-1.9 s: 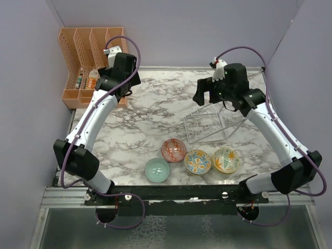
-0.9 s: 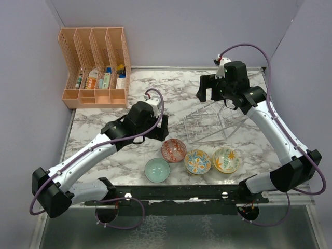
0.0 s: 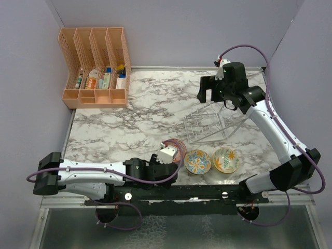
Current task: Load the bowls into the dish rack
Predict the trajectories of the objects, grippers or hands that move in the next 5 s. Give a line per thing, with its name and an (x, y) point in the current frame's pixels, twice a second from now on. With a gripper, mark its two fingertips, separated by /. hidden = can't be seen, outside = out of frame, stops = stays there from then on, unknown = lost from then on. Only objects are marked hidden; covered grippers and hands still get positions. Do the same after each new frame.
pale green bowl: hidden (157, 170) (157, 169) hidden hidden (175, 113) (193, 113) (195, 119) (194, 121) (195, 119) (198, 119)
robot's left gripper: (160, 174)/(171, 180) (162, 175)/(171, 181) (166, 175)/(169, 177) (168, 173)/(168, 174) (166, 133)/(167, 133) (179, 113)/(179, 113) (192, 105)/(192, 105) (195, 112)/(195, 112) (193, 114)/(193, 114) (191, 112)/(191, 111) (194, 112)/(194, 111)
robot's right gripper: (198, 96)/(217, 94) (198, 98)/(216, 96) (198, 97)/(217, 94) (199, 95)/(218, 93) (207, 86)/(227, 85) (212, 81)/(232, 82) (211, 87)/(230, 87) stops

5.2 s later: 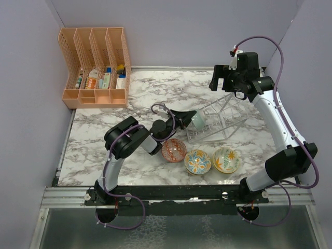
pale green bowl: (199, 119) (201, 120) (201, 122) (201, 122) (200, 123) (192, 129) (188, 130) stops
robot's left gripper: (196, 112)/(196, 112) (198, 115)/(198, 115) (199, 117)/(199, 115) (200, 122)/(199, 114) (196, 117)/(194, 106) (187, 123)/(188, 112) (186, 127)/(191, 118) (190, 125)/(199, 120) (191, 131)/(198, 129) (197, 128)/(197, 128) (194, 124)/(194, 124)

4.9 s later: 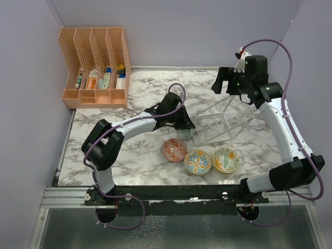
pale green bowl: (186, 130) (191, 119) (201, 118) (204, 122) (205, 122) (204, 120) (202, 117) (200, 116) stops
white wire dish rack: (221, 120) (221, 120) (221, 120) (221, 120) (222, 120) (222, 118) (222, 116) (222, 114) stops
robot's left gripper: (195, 128)/(195, 127) (194, 116)/(194, 116) (202, 114)/(202, 113) (203, 119)/(203, 119) (205, 115)/(205, 115) (203, 115)/(203, 115) (200, 113)/(200, 112) (197, 109)/(197, 109) (195, 118)/(195, 114) (195, 119)/(195, 111) (185, 119)/(187, 112)
robot's right gripper: (213, 87)/(231, 88) (213, 84)/(231, 85) (212, 84)/(231, 84) (212, 84)/(231, 84) (212, 83)/(231, 83) (213, 82)/(231, 83) (212, 82)/(230, 83) (212, 79)/(230, 79) stops

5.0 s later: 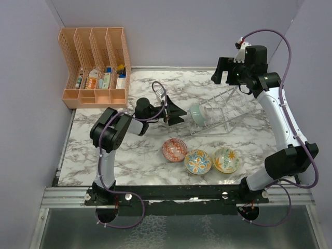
red bowl with blue zigzag exterior: (175, 150) (175, 150) (175, 150) (175, 150) (174, 150) (167, 143) (159, 140) (191, 109) (201, 104) (205, 102) (206, 102)
robot's left gripper: (184, 120)/(187, 113) (179, 117)/(189, 117) (176, 144)/(189, 146) (180, 146)/(194, 147) (181, 149)/(188, 150) (177, 144)/(178, 144) (172, 136)/(173, 136) (197, 102)/(197, 102) (199, 97)/(199, 97) (203, 96)/(203, 96) (205, 96)/(205, 96)
robot's right gripper: (212, 78)/(231, 78) (215, 70)/(234, 71) (214, 73)/(232, 73) (214, 79)/(232, 79) (212, 81)/(230, 81) (213, 79)/(231, 79) (214, 76)/(232, 76) (218, 67)/(237, 66) (220, 66)/(239, 66) stops

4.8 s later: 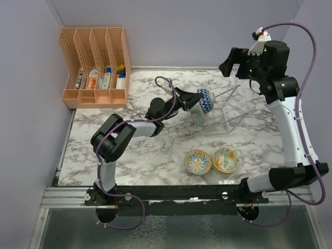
red bowl with blue zigzag exterior: (206, 101) (207, 103) (208, 104) (209, 106) (207, 108) (206, 110) stops
robot's left gripper: (203, 94)/(203, 94) (205, 99)/(205, 99) (205, 99)/(205, 99) (206, 100)/(206, 100) (206, 101)/(206, 101) (205, 103)/(205, 102) (204, 106)/(205, 102) (202, 108)/(206, 103) (198, 108)/(203, 102) (195, 110)/(201, 104) (191, 111)/(198, 105)
robot's right gripper: (220, 66)/(240, 66) (220, 67)/(240, 66) (220, 67)/(239, 67) (219, 67)/(238, 67) (219, 68)/(238, 68) (218, 69)/(237, 69) (218, 70)/(237, 70) (217, 71)/(236, 71) stops

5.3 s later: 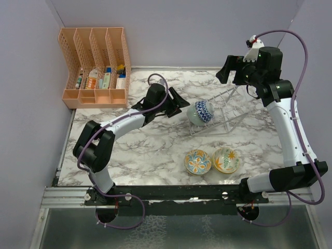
robot's left gripper: (183, 111)/(189, 105) (181, 119)/(188, 111) (185, 114)/(189, 106) (190, 107)/(194, 98) (191, 109)/(195, 101) (185, 116)/(189, 106) (174, 108)/(185, 103) (197, 146)/(209, 155) (195, 165)/(204, 179) (203, 163)/(209, 176) (204, 166)/(208, 174)
robot's right gripper: (217, 74)/(236, 74) (217, 74)/(236, 74) (217, 74)/(236, 74) (217, 74)/(236, 74) (217, 74)/(236, 74) (217, 74)/(236, 74) (217, 74)/(236, 74) (221, 74)/(240, 75) (223, 79)/(243, 81) stops

